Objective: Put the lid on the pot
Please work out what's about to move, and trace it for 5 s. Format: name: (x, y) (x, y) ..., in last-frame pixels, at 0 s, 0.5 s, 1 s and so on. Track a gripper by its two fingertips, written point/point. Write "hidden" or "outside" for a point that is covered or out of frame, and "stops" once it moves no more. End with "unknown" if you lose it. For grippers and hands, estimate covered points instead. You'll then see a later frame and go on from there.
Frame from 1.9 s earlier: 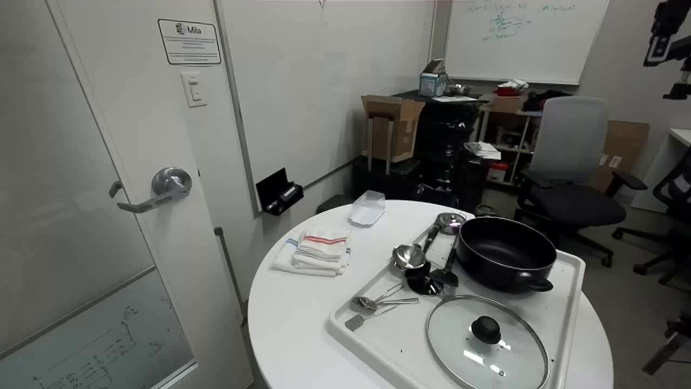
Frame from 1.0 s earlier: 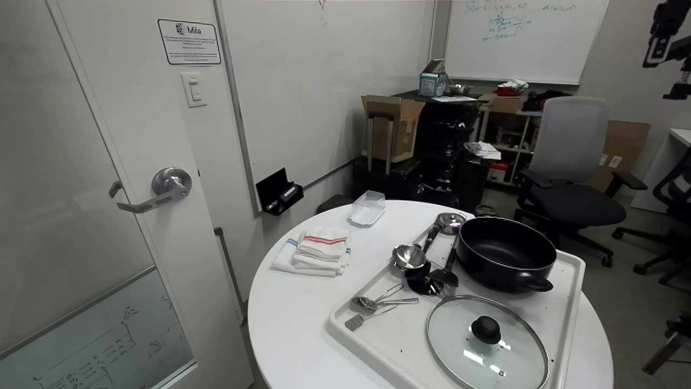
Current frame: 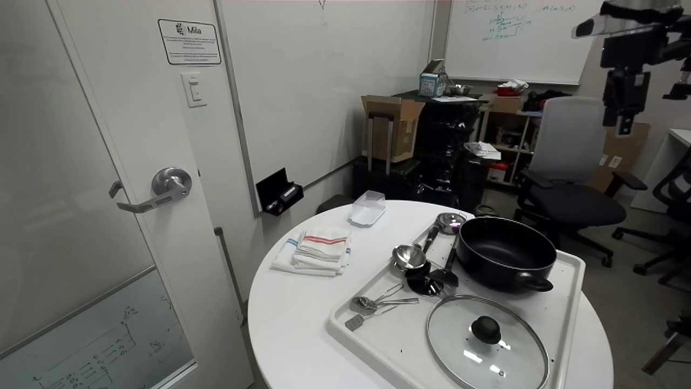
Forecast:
gripper: (609, 125)/(620, 136) (575, 164)/(594, 184) (546, 204)/(571, 229) (529, 244)/(560, 272) (518, 279)/(555, 308) (494, 304)/(532, 335) (474, 313)/(510, 344) (464, 309)/(497, 340) (466, 304)/(498, 334) (476, 315)/(495, 333) (477, 315)/(494, 331)

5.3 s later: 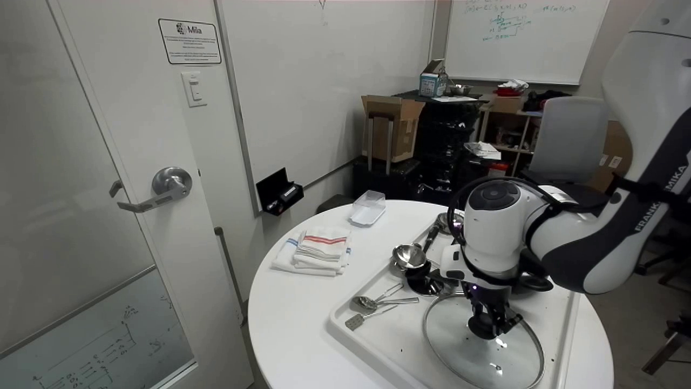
glass lid with black knob: (483, 339) (483, 335) (481, 333) (467, 312) (455, 268) (460, 229) (476, 213) (483, 214) (491, 220) (498, 222) (502, 226)
gripper: (477, 315)/(494, 331) (475, 309)/(492, 325) (475, 305)/(493, 323) (462, 285)/(479, 302) (454, 242)/(467, 258) (463, 207)/(471, 221) (480, 195)/(484, 207) (488, 198)/(490, 208) (496, 205)/(497, 214) (502, 206)/(502, 215) (507, 211)/(508, 220)

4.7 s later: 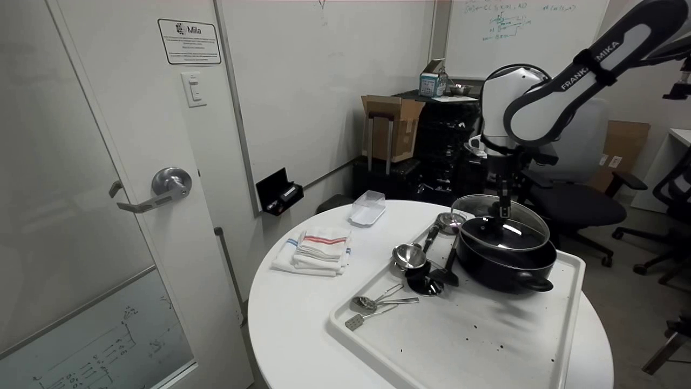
glass lid with black knob: (500, 223) (504, 229) (509, 236) (511, 238) stops
gripper: (504, 207)/(505, 216) (510, 215)/(510, 225) (512, 220)/(513, 229) stops

